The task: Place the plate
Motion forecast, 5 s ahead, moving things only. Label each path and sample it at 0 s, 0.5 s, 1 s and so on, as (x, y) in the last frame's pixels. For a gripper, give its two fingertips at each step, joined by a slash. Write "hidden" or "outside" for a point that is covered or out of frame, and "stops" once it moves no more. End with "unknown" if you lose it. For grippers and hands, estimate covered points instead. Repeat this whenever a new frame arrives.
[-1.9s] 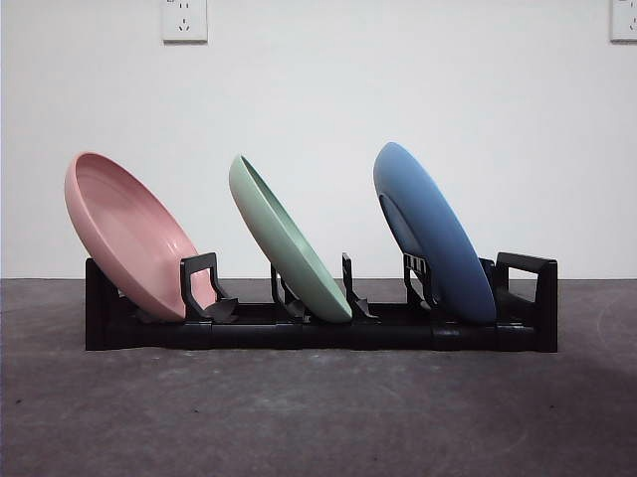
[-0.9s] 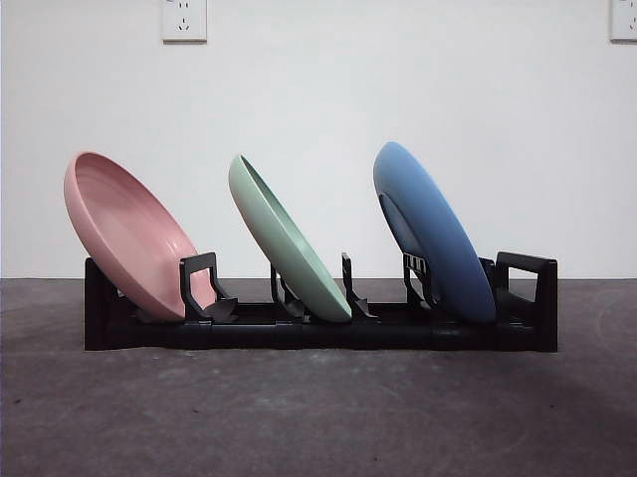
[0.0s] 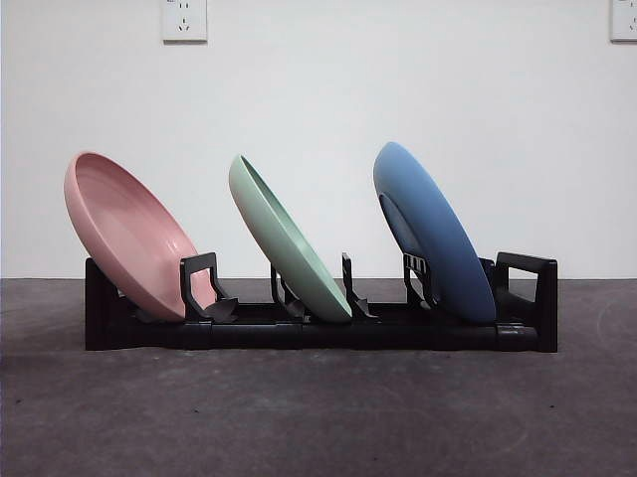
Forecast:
blue plate: (435, 233) (435, 233) (435, 233) (435, 233) (435, 233) (431, 227) (431, 91) (445, 6) (463, 68) (286, 266) (302, 367)
right gripper: outside (609, 43)/(627, 58) (507, 19)/(571, 76) (375, 83)/(429, 120) (370, 153)/(408, 162) (375, 157)/(385, 159) outside outside (453, 11)/(460, 4) (264, 298)/(275, 283) (254, 405)/(265, 390)

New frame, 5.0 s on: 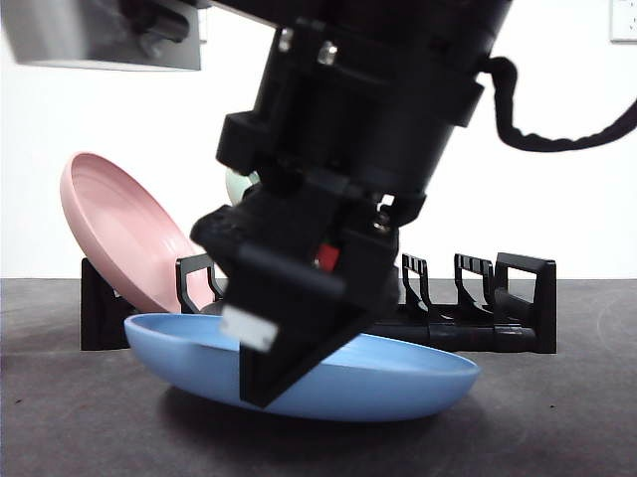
blue plate: (302, 367) (309, 371) (304, 395) stops
pink plate: (135, 236) (135, 236) (135, 236) (135, 236) (135, 236) (135, 236) (131, 227) (113, 159) (106, 88) (92, 52) (68, 96)
left gripper: outside outside outside (0, 60)/(47, 33) (51, 93)/(108, 85) (68, 140)/(105, 140) (83, 165)/(91, 168) (57, 112)/(63, 115) outside outside outside
right gripper: (254, 404)/(265, 390) (258, 404)/(270, 389) (192, 131)/(251, 141) (602, 43)/(628, 47) outside outside outside outside outside outside outside

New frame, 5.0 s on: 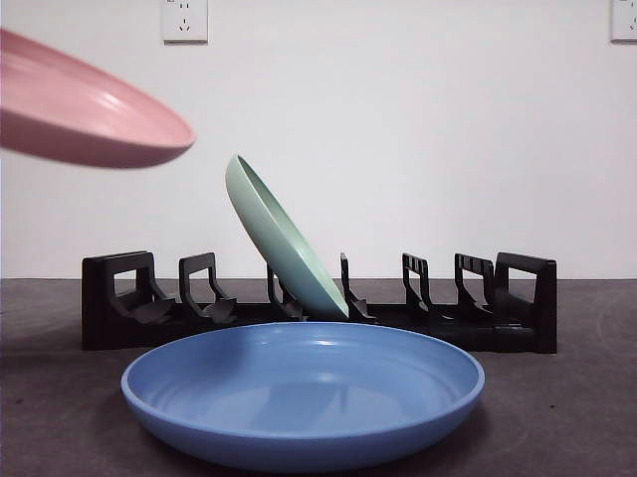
pink plate: (68, 98) (86, 185) (172, 283) (247, 338) (296, 371) (305, 372) stops
green plate: (285, 240) (285, 240) (285, 240) (285, 240) (285, 240) (285, 240) (285, 240) (285, 240) (283, 238) (271, 170) (254, 64)
left gripper: outside outside (3, 263)/(7, 253) (81, 329)/(91, 320) (122, 348)/(157, 324) (87, 235)/(163, 192) outside outside outside outside outside
right gripper: outside outside outside outside outside outside (370, 92)/(407, 120) (232, 131)/(270, 153) (223, 160)/(242, 167) (213, 98)/(223, 98) outside

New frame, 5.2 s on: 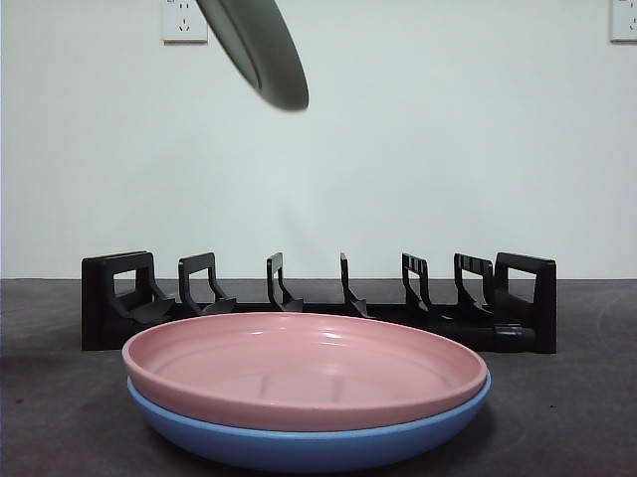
green plate: (249, 28) (268, 33) (396, 105) (335, 229) (293, 324) (300, 352) (309, 354) stops
right gripper: outside outside (374, 51)/(386, 42) (325, 223)/(334, 209) (282, 345)/(291, 330) (252, 357)/(272, 332) (267, 137)/(309, 132) (519, 95)/(553, 99) (567, 97)/(577, 103) (554, 81)/(561, 87) (546, 72)/(553, 78)

